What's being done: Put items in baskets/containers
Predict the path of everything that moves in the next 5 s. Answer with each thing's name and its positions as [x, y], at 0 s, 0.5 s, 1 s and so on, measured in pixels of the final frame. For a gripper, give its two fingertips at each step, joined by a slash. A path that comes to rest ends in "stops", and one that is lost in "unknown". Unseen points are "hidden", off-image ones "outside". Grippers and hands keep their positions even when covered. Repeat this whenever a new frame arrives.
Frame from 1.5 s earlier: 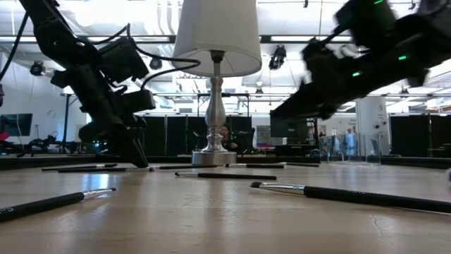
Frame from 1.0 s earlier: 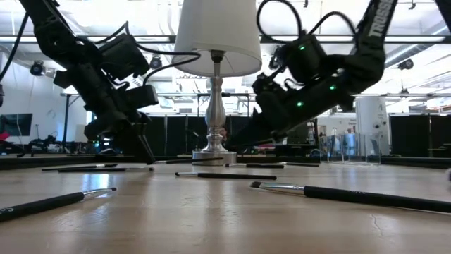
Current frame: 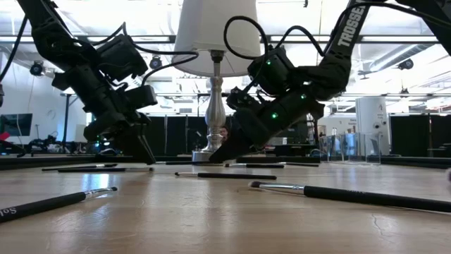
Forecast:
thin black makeup brush: [188, 163] [190, 163] [192, 164] [192, 120] [193, 76] [190, 39] [186, 34] [185, 31] [188, 29] [191, 27] [194, 36]
robot's left gripper: [149, 161]/[149, 161] [151, 159]/[151, 159] [152, 158]/[152, 158] [159, 130]/[158, 130] [155, 73]/[154, 69] [170, 32]/[168, 27] [183, 22]/[181, 17] [189, 17]/[188, 16] [192, 15]/[190, 9] [193, 7]/[192, 4] [200, 60]/[200, 59]
robot's right gripper: [211, 160]/[211, 160] [215, 168]/[216, 168] [216, 169]/[217, 169] [221, 168]/[221, 168] [223, 106]/[223, 106] [205, 60]/[205, 60] [202, 57]/[202, 57] [202, 50]/[202, 51] [204, 40]/[204, 40] [203, 41]/[203, 41] [209, 69]/[212, 72]

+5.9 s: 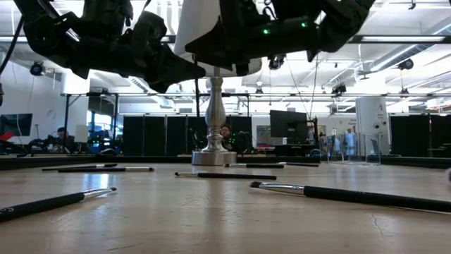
thin black makeup brush: [197, 83] [199, 83] [240, 83] [282, 95] [308, 116] [328, 134] [329, 140] [332, 138] [335, 141] stops
robot's left gripper: [202, 74]/[202, 73] [202, 74]/[202, 72] [192, 75]/[191, 72] [180, 65]/[180, 65] [181, 67]/[181, 67] [181, 67]/[181, 67] [181, 67]/[181, 67] [181, 67]/[181, 67] [178, 74]/[178, 74] [150, 99]/[150, 99] [128, 124]/[128, 119]
robot's right gripper: [186, 47]/[192, 55] [186, 53]/[187, 54] [225, 43]/[225, 43] [303, 73]/[304, 73] [320, 103]/[320, 103] [324, 115]/[324, 115] [325, 125]/[327, 126] [323, 116]/[329, 117] [311, 97]/[311, 97] [314, 97]/[314, 97] [314, 94]/[315, 94]

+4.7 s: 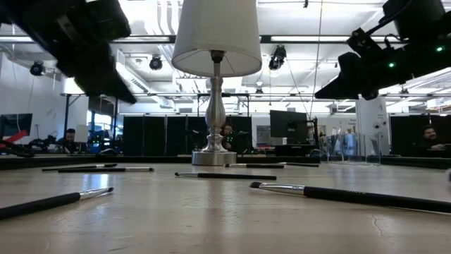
black and silver makeup brush: [46, 204] [46, 204] [47, 204] [47, 204] [45, 205] [32, 211] [33, 212] [44, 207] [56, 202] [48, 220] [56, 212]
robot's left gripper: [128, 101]/[128, 101] [131, 143]/[134, 140] [113, 163]/[119, 162] [105, 168]/[111, 167] [97, 186]/[103, 186] [67, 192]/[65, 195] [41, 158]/[33, 160] outside outside outside outside

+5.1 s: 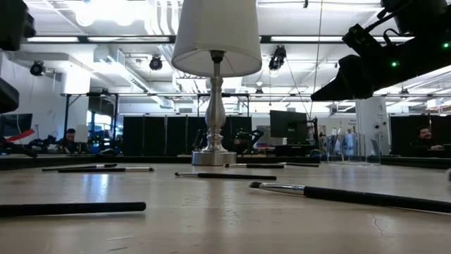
black and silver makeup brush: [58, 209] [56, 185] [189, 148] [234, 138] [248, 131] [250, 131] [251, 134] [250, 140] [255, 102] [244, 25] hidden
robot's left gripper: outside outside [124, 161]/[124, 161] [164, 155]/[164, 155] [175, 149]/[175, 149] [175, 149]/[175, 149] [180, 144]/[180, 144] [179, 97]/[178, 96] [158, 43]/[156, 38] outside outside
robot's right gripper: [311, 99]/[311, 99] [309, 99]/[309, 99] [296, 87]/[294, 90] [276, 108]/[270, 114] [284, 125]/[277, 130] [277, 122]/[275, 123] [281, 125]/[280, 126] [282, 135]/[282, 135] [272, 100]/[272, 100] [249, 28]/[249, 28] outside

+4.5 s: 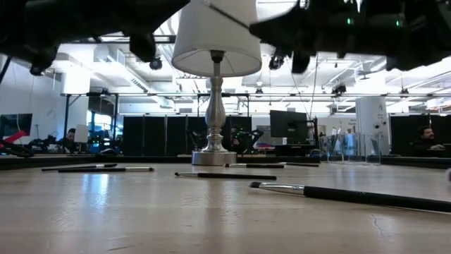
black and silver makeup brush: [244, 25] hidden hidden hidden hidden hidden hidden [210, 17] [212, 33] [214, 46] [214, 45]
robot's left gripper: outside outside outside outside outside outside outside outside [228, 53]/[229, 53] [228, 58]/[228, 57] [228, 57]/[228, 57]
robot's right gripper: [249, 28]/[249, 28] outside outside outside outside outside outside [236, 4]/[239, 7] [242, 4]/[243, 14] [205, 11]/[209, 22] [205, 16]/[205, 17]

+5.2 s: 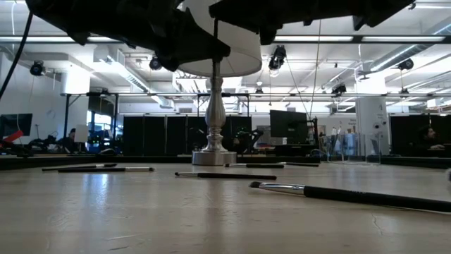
black and silver makeup brush: [215, 44] [251, 60] [288, 77] [320, 95] [325, 122] [328, 137] stops
robot's left gripper: [224, 54]/[225, 53] [199, 58]/[200, 57] [197, 64]/[197, 64] [197, 65]/[197, 65] [197, 65]/[197, 65] [197, 65]/[197, 65] [197, 65]/[197, 65] [196, 65]/[196, 65] [183, 73]/[183, 73] [178, 84]/[178, 84] [177, 86]/[177, 86]
robot's right gripper: [212, 11]/[212, 11] [261, 25]/[261, 25] [292, 50]/[292, 50] [322, 85]/[322, 85] [324, 104]/[324, 104] [326, 117]/[326, 117] [326, 117]/[332, 117] [324, 104]/[327, 103] [312, 90]/[312, 90] [305, 94]/[305, 94] [283, 135]/[284, 135]

